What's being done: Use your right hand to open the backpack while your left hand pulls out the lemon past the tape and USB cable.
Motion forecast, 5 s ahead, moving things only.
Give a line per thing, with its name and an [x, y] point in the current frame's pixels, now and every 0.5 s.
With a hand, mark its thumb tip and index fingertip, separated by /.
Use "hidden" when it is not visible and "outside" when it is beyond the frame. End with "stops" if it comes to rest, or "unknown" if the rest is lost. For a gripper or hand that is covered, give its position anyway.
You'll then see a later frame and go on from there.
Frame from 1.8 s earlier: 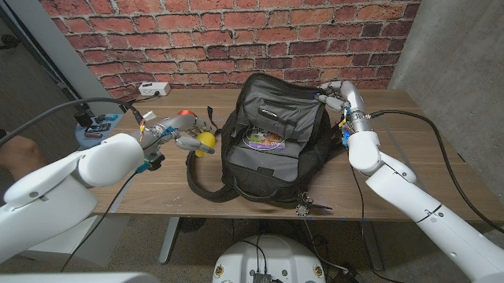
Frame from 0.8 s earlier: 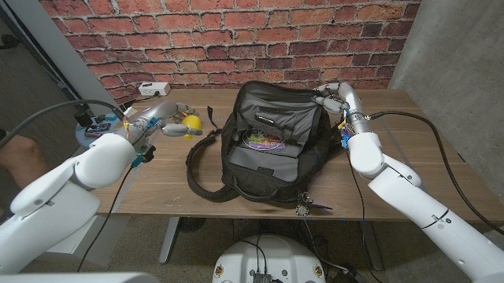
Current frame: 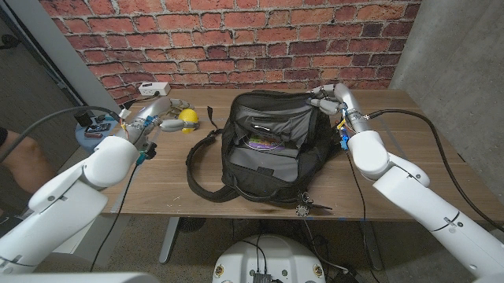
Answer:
left robot hand: [197, 125]/[193, 108] [198, 120]/[192, 105] [200, 116]/[194, 101] [201, 115]/[194, 100] [202, 116]/[196, 101] [203, 116]/[197, 101] [201, 117]/[194, 103] [199, 117]/[193, 103] [197, 117]/[191, 104] stops
right robot hand: [307, 101]/[310, 92] [303, 105]/[304, 95] [298, 108]/[299, 100] [298, 114]/[298, 105] [299, 118]/[298, 110] [298, 123]/[297, 115] [297, 127]/[295, 120] [296, 128]/[294, 121] [295, 128]/[292, 121] [295, 126]/[293, 119] [302, 118]/[301, 111]

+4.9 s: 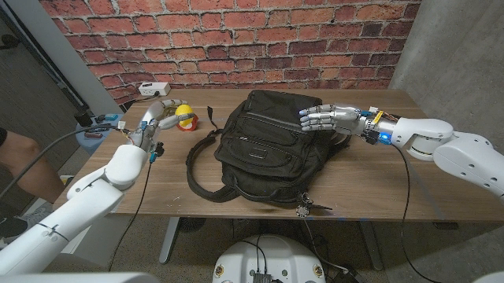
yellow lemon: [184, 116] [184, 114] [183, 114] [178, 117] [177, 121] [177, 128] [175, 133] [171, 136] [168, 138] [166, 140] [164, 141]
left robot hand: [194, 115]/[187, 103] [194, 112]/[187, 101] [193, 112]/[185, 101] [188, 116]/[181, 104] [187, 121]/[181, 108] [188, 128]/[182, 116] [186, 134]/[180, 122] [182, 138]/[176, 125] [179, 140]/[174, 127] [177, 142]/[173, 130] [174, 145]/[172, 132]
right robot hand: [301, 119]/[299, 112] [307, 112]/[306, 106] [313, 105]/[313, 98] [323, 97]/[325, 90] [328, 94]/[331, 87] [333, 94]/[336, 87] [336, 94]/[340, 88] [340, 95]/[343, 89] [342, 95]/[345, 89] [343, 96]/[347, 90] [345, 96]/[349, 90]

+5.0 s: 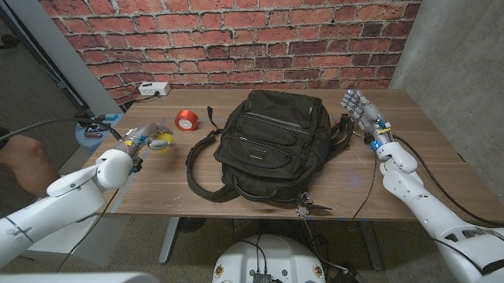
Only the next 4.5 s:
left robot hand: [174, 145]/[172, 132] [171, 146]/[171, 134] [169, 147]/[169, 136] [169, 147]/[168, 136] [171, 146]/[171, 136] [173, 145]/[173, 137] [175, 144]/[175, 136] [178, 140]/[177, 131] [184, 133]/[182, 125] [191, 127]/[186, 118]
right robot hand: [345, 96]/[349, 90] [346, 99]/[349, 93] [347, 100]/[351, 95] [349, 101]/[353, 95] [350, 101]/[354, 95] [352, 101]/[355, 96] stops

